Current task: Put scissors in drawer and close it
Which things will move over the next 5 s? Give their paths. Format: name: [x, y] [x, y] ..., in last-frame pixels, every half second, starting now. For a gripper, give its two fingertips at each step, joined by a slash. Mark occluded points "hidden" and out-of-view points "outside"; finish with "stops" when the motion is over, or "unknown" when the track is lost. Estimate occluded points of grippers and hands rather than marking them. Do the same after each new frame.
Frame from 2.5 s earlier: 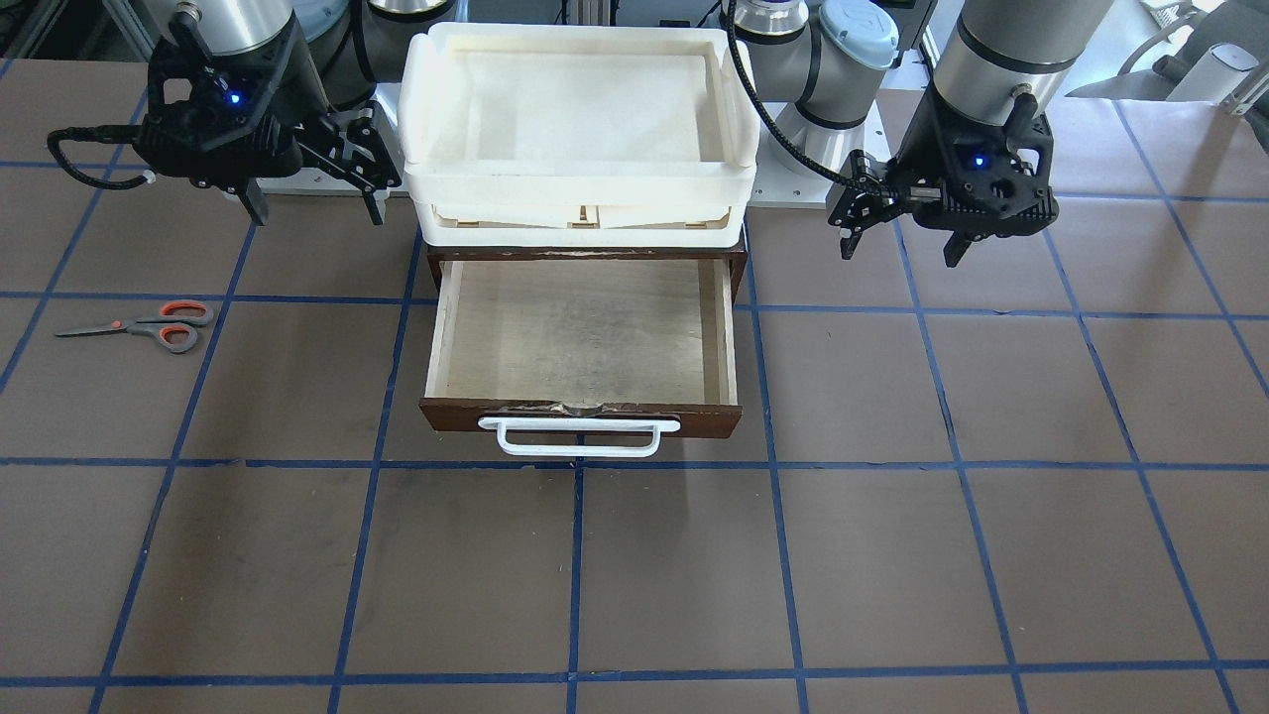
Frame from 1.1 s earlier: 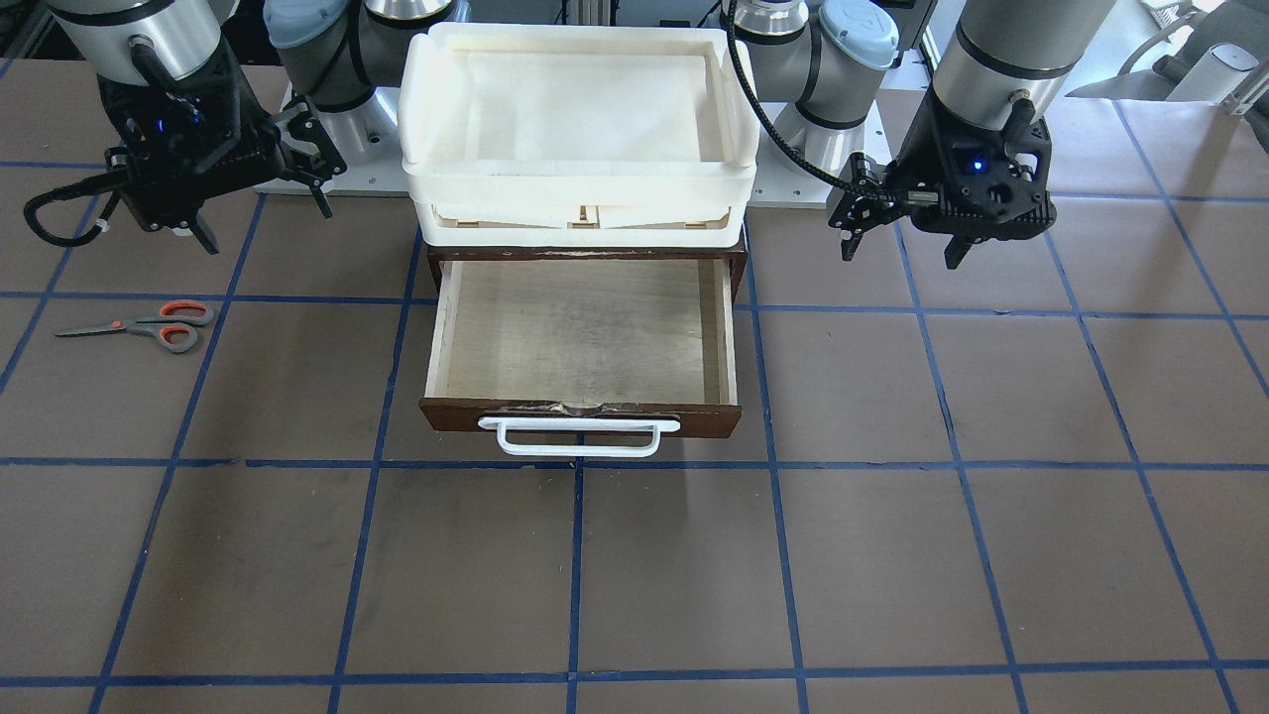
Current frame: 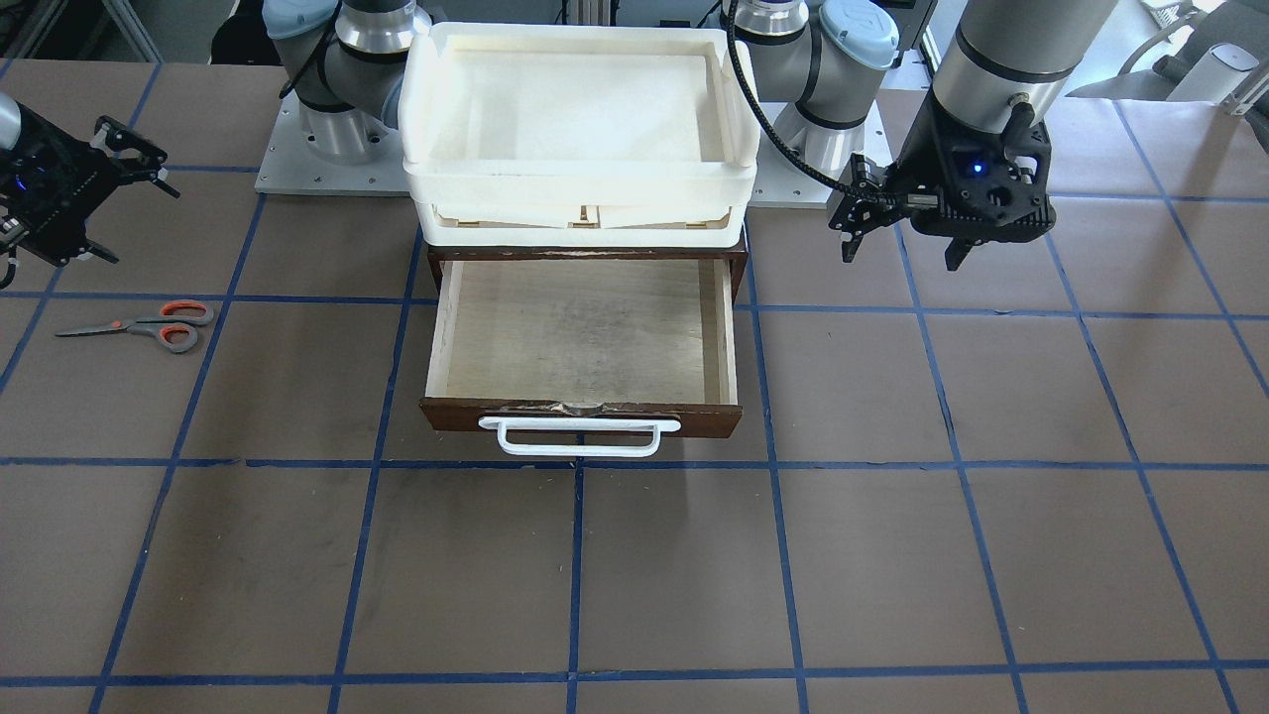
robot's right gripper: [174, 198]/[117, 257] [148, 221]/[104, 279] [148, 249]/[111, 303] [150, 276]/[115, 328] [156, 285]/[127, 336] [155, 288]/[130, 338] [152, 293]/[130, 343] [157, 303]/[138, 352] [155, 307]/[138, 352] [152, 312]/[138, 349] [150, 320]/[141, 342]

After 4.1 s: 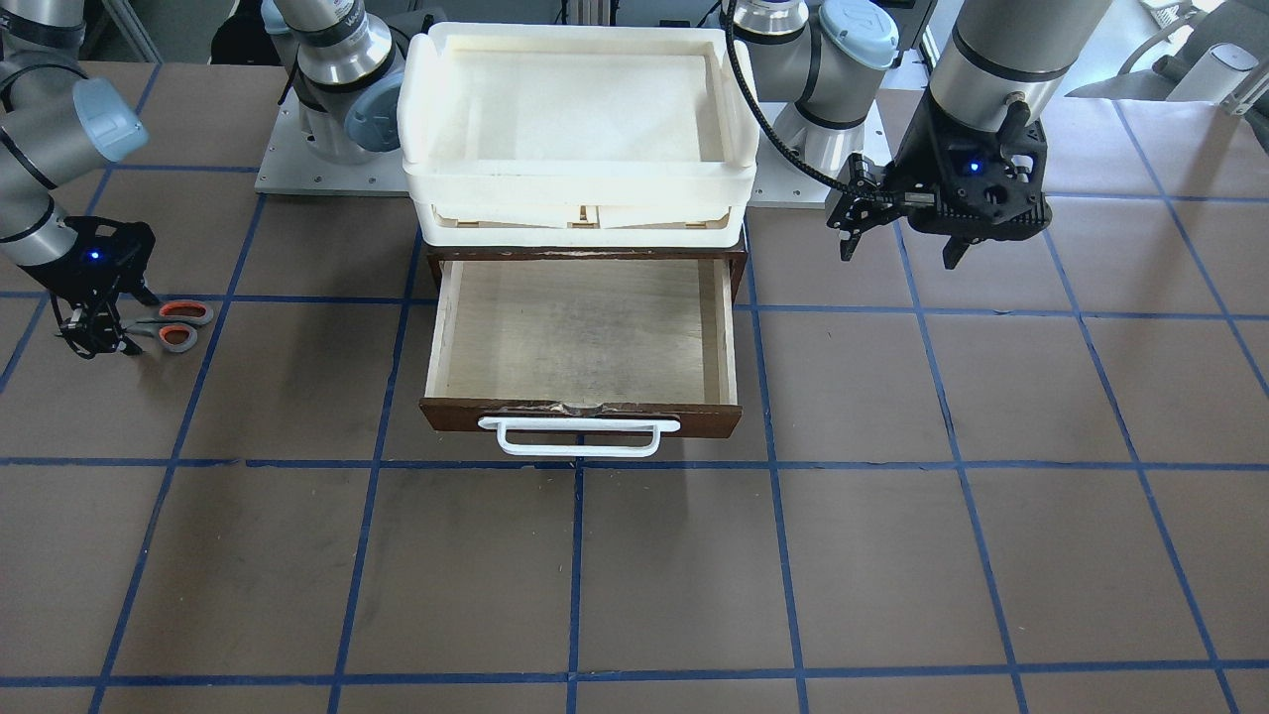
orange and grey scissors: [151, 327] [150, 328] [145, 329] [101, 332] [57, 334] [54, 336] [128, 339] [305, 336] [446, 330] [583, 323] [595, 327]
robot's right gripper: [154, 308]/[138, 352] [152, 313]/[139, 348] [149, 320]/[140, 342] [116, 324]/[108, 343] [51, 332]/[43, 353] [16, 332]/[6, 357] [109, 333]/[102, 360] [293, 324]/[290, 350] [459, 307]/[460, 331] [566, 310]/[570, 334] [599, 320]/[604, 344]

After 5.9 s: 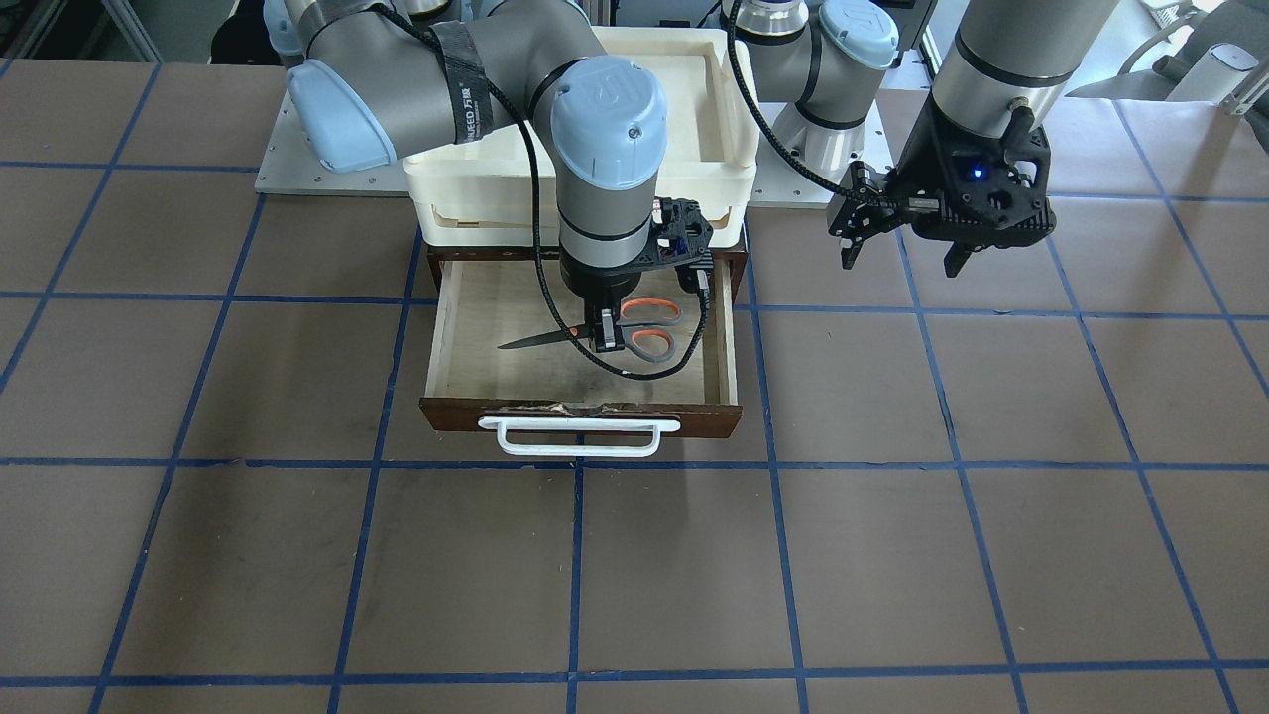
robot's left gripper: [957, 258]/[858, 255] [957, 258]/[858, 255] [959, 257]/[860, 254] [960, 258]/[861, 255] [963, 261]/[864, 258] [975, 269]/[877, 268] [981, 296]/[884, 299] [945, 357]/[847, 362] [843, 432]/[749, 436] [762, 476]/[676, 479] [720, 486]/[640, 487]
robot's right gripper: [597, 318]/[601, 341] [596, 313]/[600, 337] [596, 289]/[603, 353] [584, 281]/[578, 354] [488, 262]/[443, 334] [427, 192]/[342, 245] [427, 192]/[322, 213] [411, 209]/[302, 219] [355, 220]/[244, 221] [358, 198]/[254, 192] [342, 221]/[232, 215]

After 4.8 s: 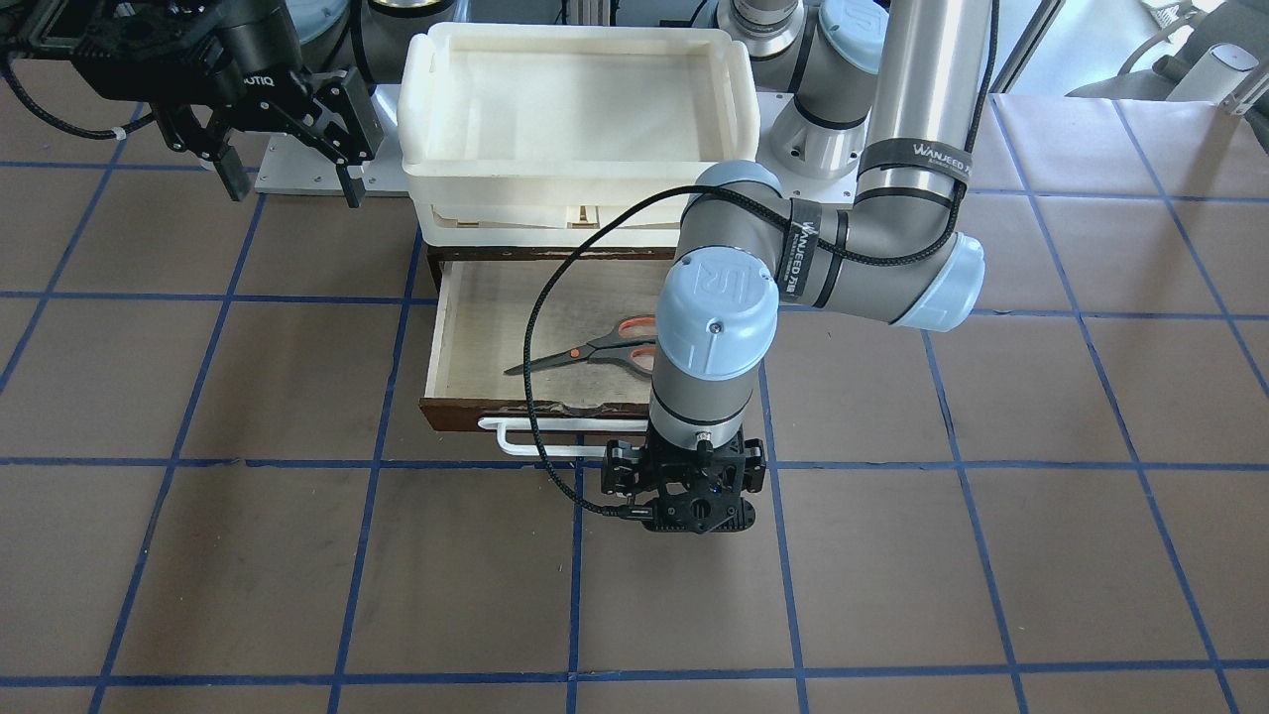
orange and grey scissors: [605, 351] [605, 349] [605, 347] [605, 345] [605, 336] [606, 326] [607, 319] [607, 319] [607, 316] [608, 306] [608, 296]
wooden drawer with white handle: [581, 347] [582, 345] [584, 343] [585, 341] [586, 333] [588, 325] [589, 319] [589, 319] [589, 316] [589, 307] [589, 297]
robot's left gripper: [734, 486]/[652, 489] [709, 477]/[631, 480] [706, 455]/[628, 461] [707, 439]/[628, 446] [706, 427]/[628, 435] [709, 410]/[630, 419] [710, 411]/[632, 421] [704, 413]/[628, 430] [700, 400]/[626, 419] [696, 380]/[622, 401] [697, 364]/[625, 385]
robot's right gripper: [354, 204]/[249, 198] [332, 239]/[218, 231] [342, 237]/[232, 230] stops

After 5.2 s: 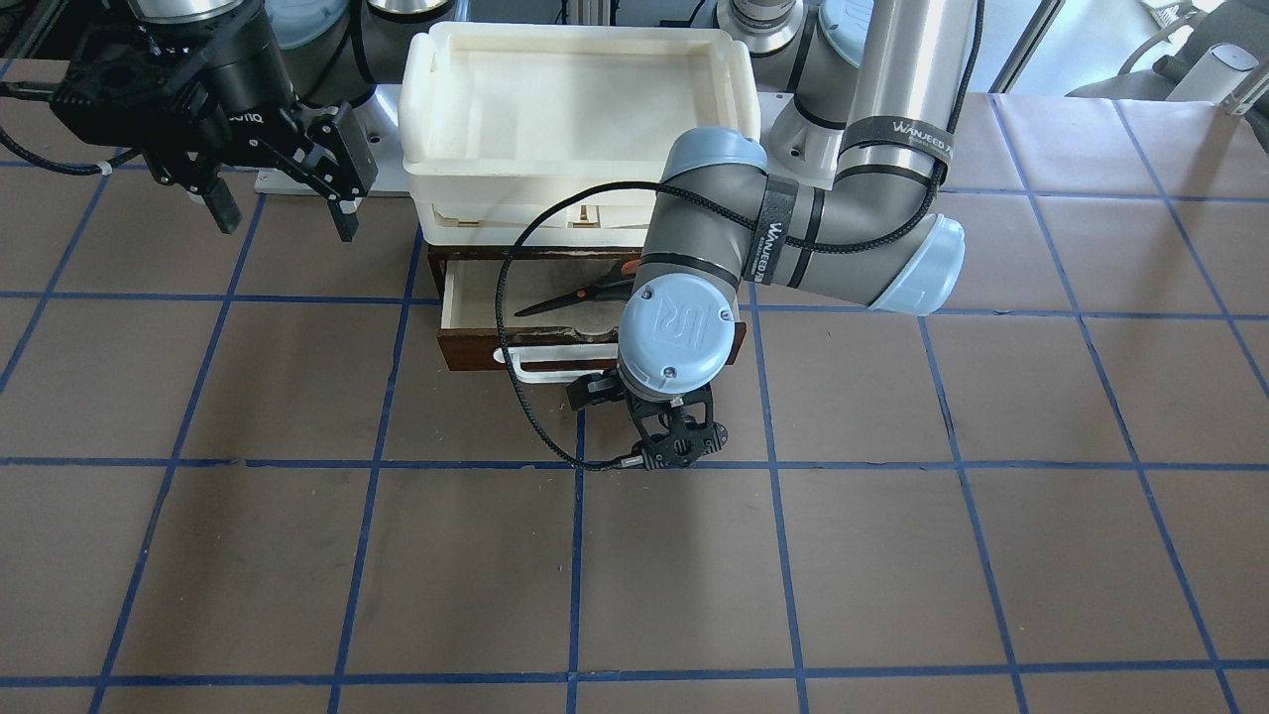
wooden drawer with white handle: [589, 294] [589, 292] [589, 291] [589, 287] [589, 278] [589, 268] [589, 260] [588, 254] stops
robot's left gripper: [698, 356]/[627, 379] [700, 350]/[629, 374] [704, 361]/[633, 386] [700, 350]/[631, 376] [696, 333]/[626, 360] [692, 318]/[622, 344] [694, 303]/[626, 330] [690, 293]/[624, 321] [691, 288]/[625, 315] [691, 287]/[625, 314] [697, 309]/[627, 337]

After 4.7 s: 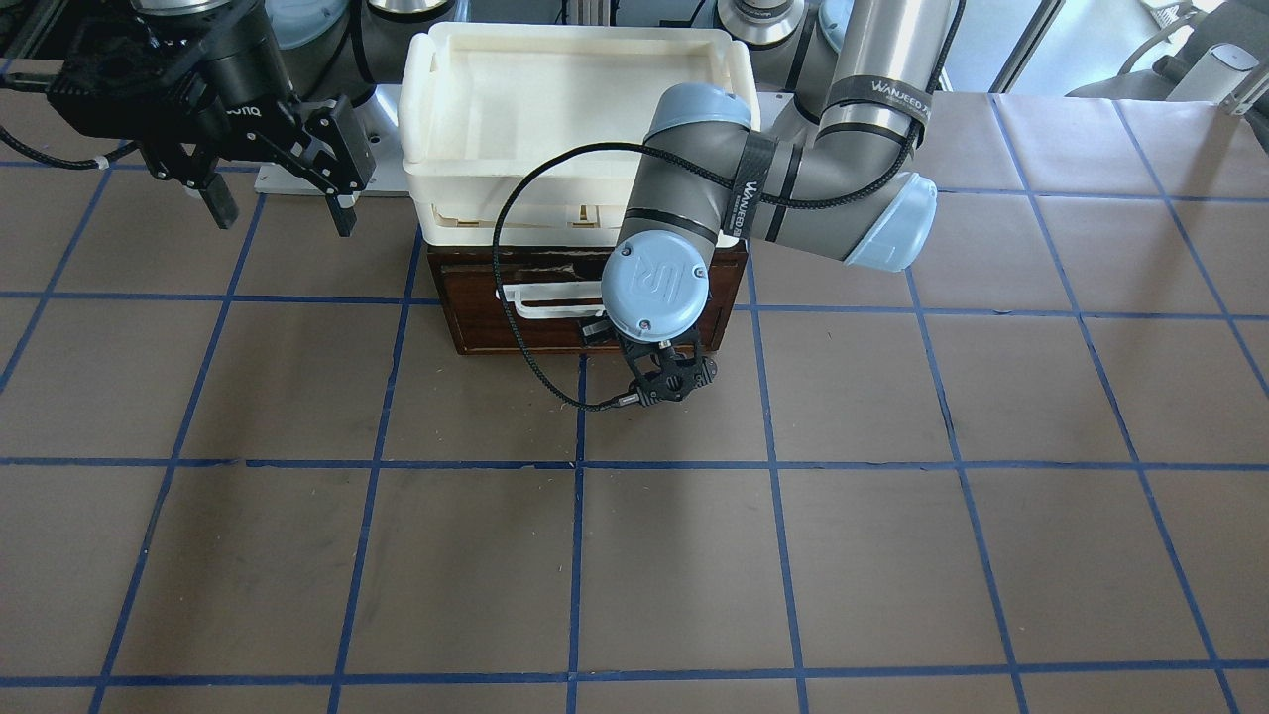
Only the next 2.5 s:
robot's left gripper: [691, 288]/[624, 316] [706, 323]/[634, 352] [760, 367]/[676, 386] [888, 379]/[790, 384] [992, 323]/[885, 325] [1013, 289]/[904, 288]
robot's right gripper: [345, 230]/[237, 224] [344, 226]/[235, 219] [340, 226]/[231, 218] [345, 209]/[236, 201] [347, 205]/[239, 198] [353, 199]/[247, 192]

